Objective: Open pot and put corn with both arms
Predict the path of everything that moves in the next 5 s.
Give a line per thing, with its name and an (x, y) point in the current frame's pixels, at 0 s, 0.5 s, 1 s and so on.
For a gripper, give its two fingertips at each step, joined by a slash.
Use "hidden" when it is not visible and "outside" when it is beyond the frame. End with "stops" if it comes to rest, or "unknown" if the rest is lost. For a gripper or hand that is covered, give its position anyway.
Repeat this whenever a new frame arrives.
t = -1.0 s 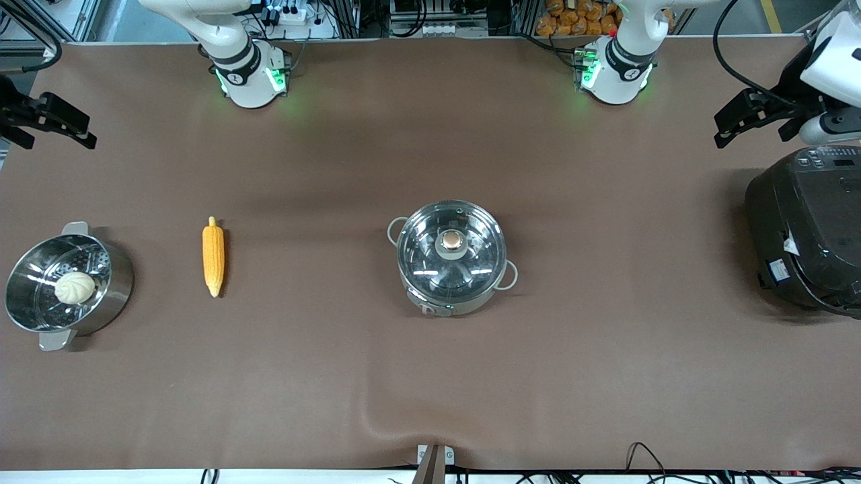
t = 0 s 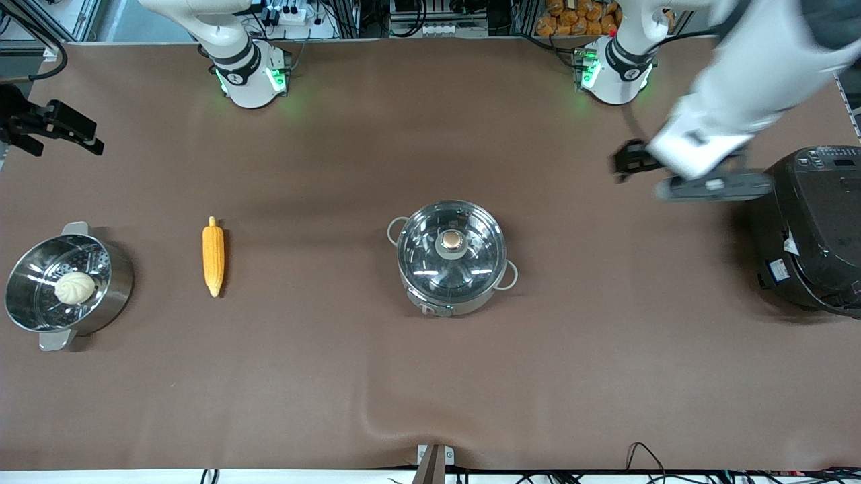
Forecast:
yellow corn cob: (213, 257) (213, 257) (213, 257) (213, 257) (213, 257) (209, 257) (208, 251) (212, 240) (221, 232) (316, 228) (389, 234)
glass pot lid with knob: (452, 250) (452, 250) (452, 250) (452, 250) (452, 250) (452, 250) (453, 250) (455, 250) (524, 246) (629, 277) (638, 286)
robot's left gripper: (618, 179)/(672, 177) (482, 223)/(527, 209) (449, 244)/(486, 223) (441, 246)/(475, 225) (439, 243)/(467, 227) (439, 245)/(464, 230) (440, 245)/(459, 234) (441, 246)/(460, 235) (503, 235)/(525, 224) (639, 265)/(664, 257) (635, 293)/(655, 288)
robot's right gripper: (46, 152)/(101, 151) (93, 198)/(139, 196) (165, 236)/(206, 232) (186, 247)/(223, 245) (196, 256)/(230, 254) (204, 254)/(220, 253) (194, 247)/(208, 246) (206, 236)/(221, 235) (214, 226)/(230, 226) (289, 225)/(304, 225) (438, 231)/(452, 233)

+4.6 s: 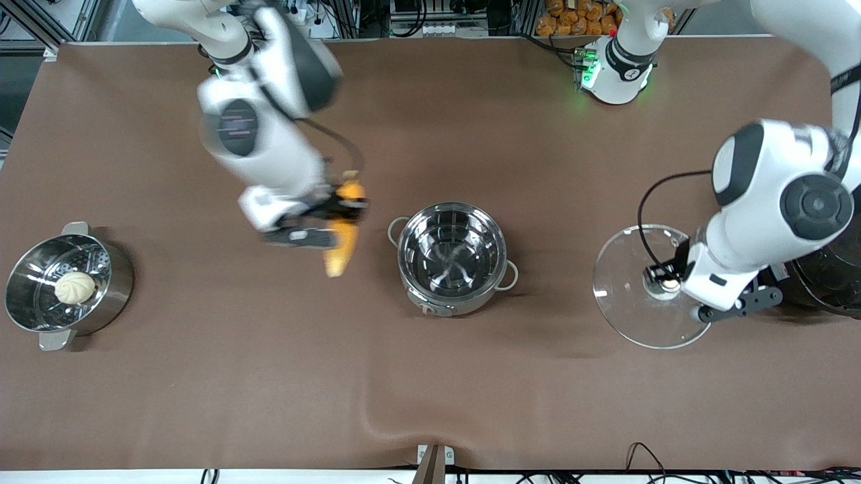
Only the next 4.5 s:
yellow corn cob: (343, 227) (403, 237) (461, 246) (460, 255) stops
glass pot lid with knob: (655, 286) (633, 286) (611, 286) stops
robot's left gripper: (651, 278)/(674, 271) (624, 291)/(644, 286) (608, 281)/(626, 276) (613, 289)/(649, 280) (653, 270)/(698, 259) (714, 217)/(771, 205) (721, 199)/(779, 187) (719, 198)/(779, 191) (713, 198)/(772, 191) (717, 179)/(777, 178)
robot's right gripper: (332, 220)/(348, 221) (446, 236)/(460, 238) (454, 237)/(473, 239) (395, 244)/(435, 254) (231, 246)/(274, 261) (117, 205)/(170, 212) (64, 168)/(118, 173) (36, 153)/(91, 158) (32, 149)/(88, 154) (29, 148)/(85, 151)

